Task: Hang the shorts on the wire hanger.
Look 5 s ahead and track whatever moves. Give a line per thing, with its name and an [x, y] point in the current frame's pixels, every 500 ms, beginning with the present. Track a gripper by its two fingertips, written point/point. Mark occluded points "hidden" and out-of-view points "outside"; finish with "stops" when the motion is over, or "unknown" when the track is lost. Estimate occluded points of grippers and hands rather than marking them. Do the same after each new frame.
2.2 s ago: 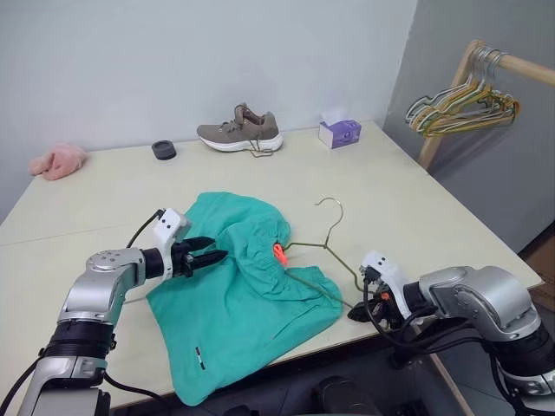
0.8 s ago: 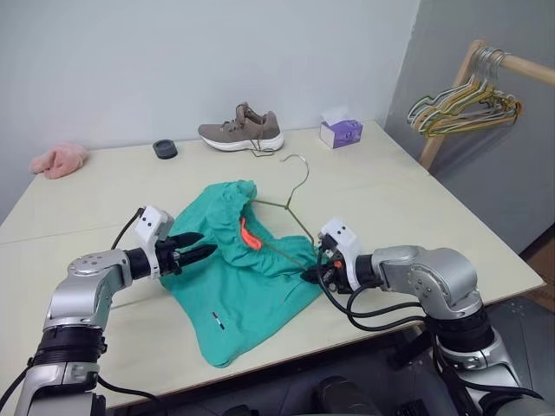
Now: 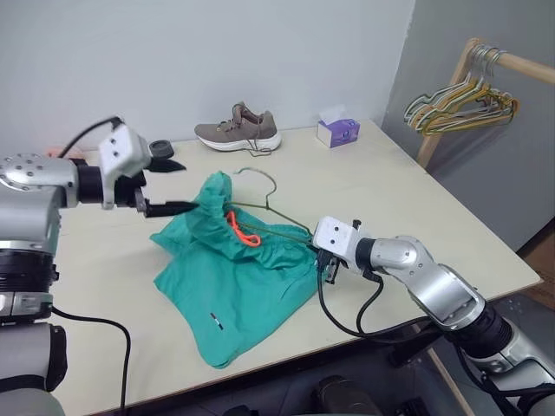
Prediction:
teal shorts with orange drawstring: [232, 269] [233, 273] [234, 277] [231, 280] [232, 278] [250, 269] [258, 273] [261, 271] [263, 272] [264, 275] [262, 276]
olive green wire hanger: [260, 217] [259, 213] [258, 210] [251, 204] [251, 189] [252, 168] [245, 185] [247, 184] [250, 189] [250, 196] [244, 199]
left gripper: [199, 205]/[186, 168] [203, 219]/[194, 194] [208, 234]/[201, 221] [208, 242]/[204, 237] [213, 231]/[209, 228] [223, 224]/[219, 222] [206, 240]/[201, 237] [202, 231]/[198, 228] [204, 235]/[200, 232] [204, 240]/[199, 237] [199, 239]/[194, 237]
right gripper: [306, 246]/[309, 242] [317, 248]/[320, 237] [328, 250]/[332, 233] [349, 260]/[356, 232] [294, 259]/[301, 252] [323, 228]/[326, 224] [330, 222]/[333, 218] [333, 218]/[335, 215] [335, 219]/[338, 216] stops

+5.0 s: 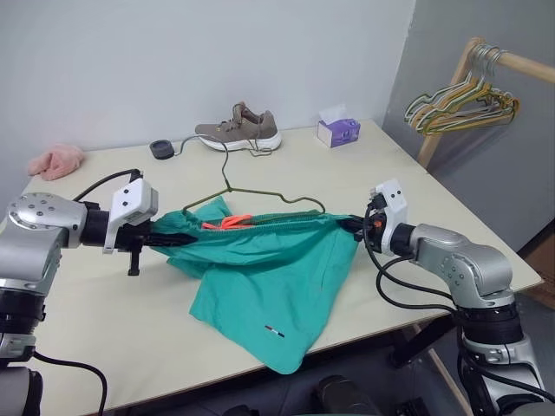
teal shorts with orange drawstring: [262, 276] [262, 278] [266, 275] [266, 279] [271, 279] [277, 279] [274, 281] [265, 284] [259, 281] stops
olive green wire hanger: [244, 199] [245, 200] [250, 202] [244, 206] [244, 213] [245, 218] [224, 220] [224, 205] [220, 192] [222, 186] [225, 189]
left gripper: [199, 239]/[194, 237] [200, 241]/[196, 238] [203, 243]/[199, 241] [200, 246]/[195, 243] [199, 249]/[194, 247] [198, 253]/[193, 250] [182, 252]/[179, 250] [185, 244]/[181, 241] [183, 238]/[179, 236] [186, 235]/[183, 232] [189, 240]/[184, 237]
right gripper: [336, 222]/[339, 219] [337, 226]/[340, 224] [341, 222]/[344, 219] [343, 227]/[346, 224] [347, 229]/[350, 227] [353, 231]/[356, 229] [349, 234]/[354, 228] [352, 257]/[355, 252] [328, 269]/[338, 242] [283, 278]/[288, 252] [285, 255]/[288, 250]

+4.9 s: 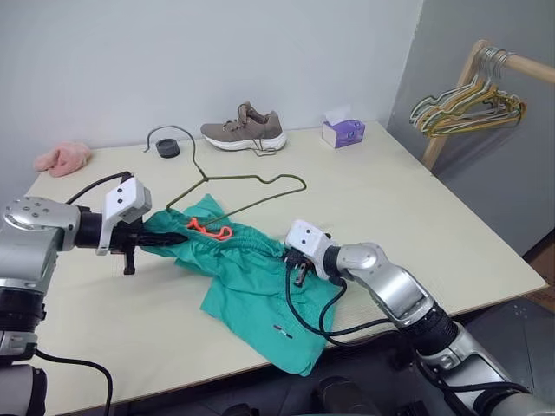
teal shorts with orange drawstring: [258, 281] [261, 281] [262, 281] [263, 282] [260, 283] [254, 283] [248, 283] [257, 287] [266, 289] [279, 276] [353, 253]
olive green wire hanger: [225, 187] [229, 196] [230, 205] [227, 211] [222, 217] [218, 224] [213, 231] [225, 231] [237, 227] [273, 208] [400, 196]
left gripper: [189, 238]/[185, 236] [187, 246]/[183, 243] [184, 250]/[179, 247] [181, 250]/[176, 247] [176, 251]/[172, 249] [171, 254]/[167, 251] [165, 257]/[161, 253] [182, 260]/[178, 256] [197, 260]/[187, 244] [173, 238]/[160, 214] [221, 229]/[212, 209]
right gripper: [281, 258]/[284, 253] [300, 240]/[303, 236] [308, 234]/[311, 229] [311, 235]/[314, 230] [313, 238]/[318, 228] [314, 243]/[321, 226] [314, 249]/[325, 223] [297, 253]/[309, 229] [291, 250]/[299, 239] [319, 245]/[322, 241] [413, 246]/[416, 242]

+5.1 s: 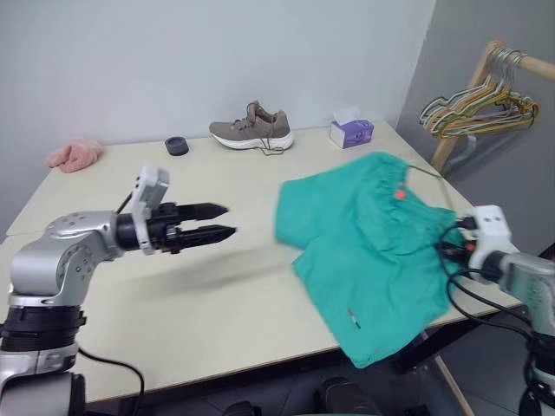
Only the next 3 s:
teal shorts with orange drawstring: [371, 249] [512, 225] [529, 240] [536, 245] [536, 245] [538, 248] [538, 250]
left gripper: [237, 230]/[229, 210] [326, 198]/[310, 173] [374, 163]/[354, 134] [407, 133]/[389, 108] [398, 147]/[384, 116] [385, 154]/[372, 123] [320, 136]/[298, 114]
right gripper: [434, 247]/[437, 243] outside outside outside outside outside [401, 128]/[455, 93]

